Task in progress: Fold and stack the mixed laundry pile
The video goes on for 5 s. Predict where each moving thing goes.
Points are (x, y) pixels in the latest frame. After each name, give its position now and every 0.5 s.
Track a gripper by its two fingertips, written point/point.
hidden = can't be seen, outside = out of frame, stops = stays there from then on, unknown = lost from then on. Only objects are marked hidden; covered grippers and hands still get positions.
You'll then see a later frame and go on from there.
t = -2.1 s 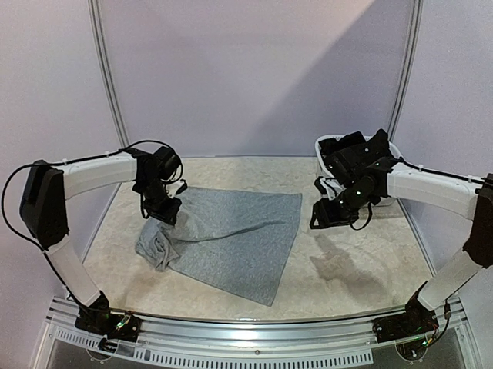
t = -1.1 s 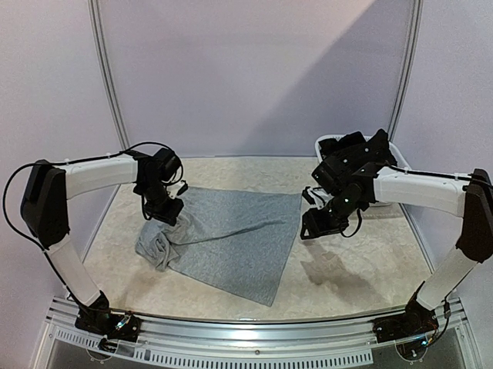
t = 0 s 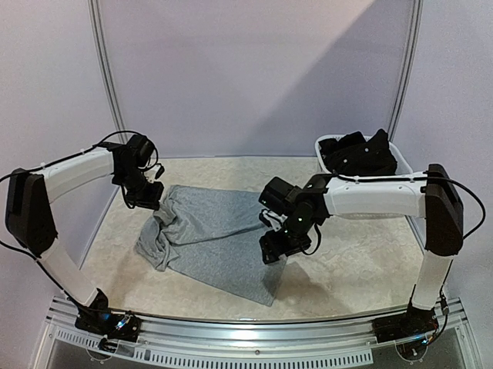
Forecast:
grey tank top: (226, 237) (226, 237) (226, 237) (226, 237) (228, 240) (230, 244) (235, 243) (240, 243) stops
robot's left gripper: (157, 208)/(158, 208) (155, 207)/(156, 207) (155, 206)/(155, 206) (154, 206)/(155, 206) (154, 205)/(155, 205) (152, 182)/(152, 182) (143, 176)/(143, 176) (120, 187)/(131, 184) (129, 190)/(145, 189) (152, 226)/(164, 226) (165, 232)/(167, 232)
robot's right gripper: (265, 262)/(285, 255) (257, 275)/(277, 265) (255, 285)/(275, 273) (261, 299)/(274, 289) (272, 300)/(273, 299) (310, 307)/(310, 307) (334, 302)/(334, 301) (328, 290)/(335, 284) (309, 257)/(324, 248) (319, 243)/(335, 235) (325, 246)/(342, 239)

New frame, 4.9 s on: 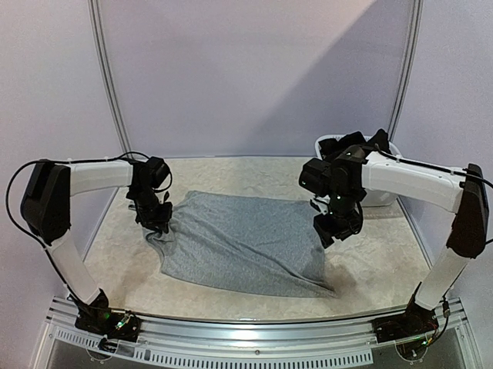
grey tank top: (243, 243) (240, 243) (236, 245) (233, 247) (233, 247) (233, 247) (233, 246) (233, 242) (233, 235) stops
robot's left gripper: (163, 232)/(168, 232) (145, 217)/(145, 216) (112, 228)/(112, 228) (90, 239)/(111, 227) (120, 215)/(134, 209) (160, 208)/(170, 204) (189, 205)/(198, 201) (193, 196)/(201, 192) (191, 188)/(200, 182) (161, 152)/(181, 144) (131, 201)/(155, 194)
robot's right gripper: (325, 246)/(341, 238) (327, 244)/(343, 236) (321, 236)/(337, 228) (315, 230)/(331, 222) (303, 201)/(313, 200) (294, 204)/(294, 204) (293, 207)/(293, 207) (292, 197)/(292, 197) (285, 178)/(286, 178) (268, 138)/(277, 140) (277, 148)/(297, 150)

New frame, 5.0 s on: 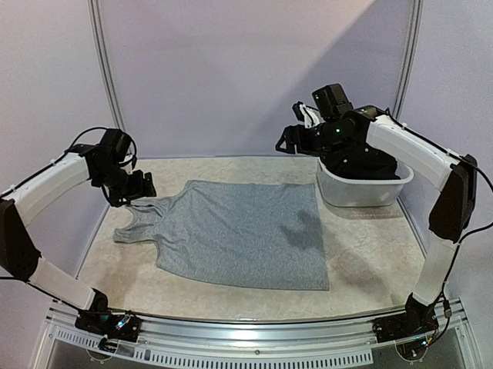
grey tank top: (233, 234) (233, 234) (233, 234) (233, 234) (230, 235) (228, 236) (228, 236) (228, 236) (228, 233) (228, 227) (228, 224)
robot's left gripper: (131, 201)/(155, 194) (134, 239)/(154, 233) (147, 265)/(160, 260) (158, 262)/(162, 260) (153, 268)/(153, 268) (152, 273)/(152, 273) (155, 273)/(155, 273) (153, 272)/(153, 272) (148, 261)/(148, 261) (147, 247)/(147, 247) (155, 222)/(155, 222)
robot's right gripper: (277, 148)/(297, 150) (302, 191)/(325, 192) (330, 242)/(353, 243) (337, 254)/(360, 257) (332, 276)/(351, 279) (321, 285)/(336, 287) (318, 289)/(324, 290) (327, 290)/(327, 290) (333, 279)/(333, 279) (333, 259)/(333, 259) (330, 234)/(330, 234)

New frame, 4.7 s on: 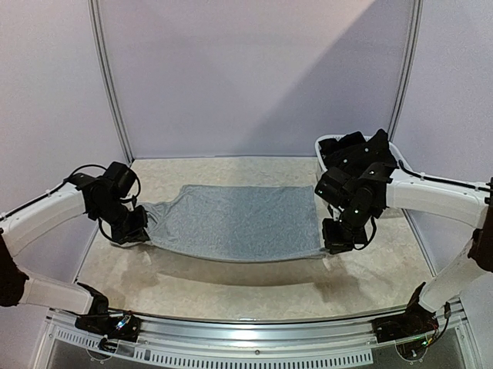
grey tank top: (228, 224) (228, 224) (228, 224) (227, 229) (226, 236) (226, 232) stops
robot's left gripper: (149, 239)/(149, 239) (159, 217)/(159, 217) (161, 220)/(161, 220) (145, 260)/(145, 260) (147, 264)/(147, 264) (153, 245)/(153, 245) (155, 243)/(155, 243) (155, 239)/(155, 239) (151, 235)/(166, 233) (145, 224)/(160, 222) (156, 244)/(164, 243)
robot's right gripper: (332, 251)/(332, 251) (328, 230)/(328, 230) (327, 232)/(327, 232) (334, 271)/(334, 271) (330, 269)/(330, 269) (330, 250)/(330, 250) (325, 243)/(325, 243) (325, 237)/(325, 237) (320, 232)/(327, 232) (320, 224)/(330, 223) (305, 246)/(305, 246)

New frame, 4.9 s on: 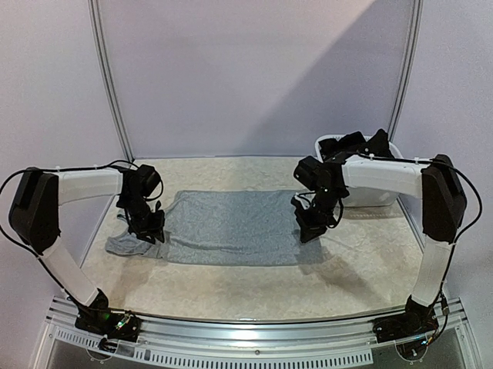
grey tank top: (226, 229) (226, 232) (226, 239) (228, 245) stops
robot's left gripper: (156, 242)/(164, 241) (153, 255)/(160, 254) (151, 268)/(159, 267) (139, 241)/(155, 239) (157, 201)/(170, 198) (173, 206)/(180, 205) (172, 208)/(182, 206) (178, 209)/(178, 209) (179, 208)/(179, 208) (177, 209)/(177, 209) (175, 211)/(175, 211)
robot's right gripper: (303, 240)/(304, 240) (314, 263)/(314, 263) (323, 273)/(323, 273) (324, 242)/(330, 242) (313, 212)/(322, 212) (308, 200)/(322, 201) (308, 198)/(322, 199) (308, 198)/(321, 199) (300, 193)/(310, 195) stops

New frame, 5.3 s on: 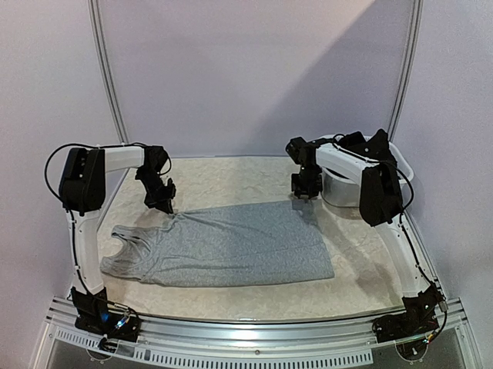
robot's left gripper: (171, 213)/(171, 213) (172, 214)/(172, 214) (173, 213)/(174, 213) (174, 210)/(174, 210) (174, 206)/(174, 206) (173, 202)/(173, 202) (172, 204)/(172, 204) (168, 207)/(168, 207) (163, 213)/(163, 213) stops
robot's right gripper: (301, 197)/(309, 197) (303, 197)/(303, 197) (300, 196)/(300, 196) (297, 195)/(297, 195) (296, 191)/(296, 191) (299, 185)/(299, 185) (293, 187)/(304, 187) (293, 198)/(304, 199) (290, 195)/(301, 196) (295, 193)/(304, 194) (296, 195)/(300, 195)

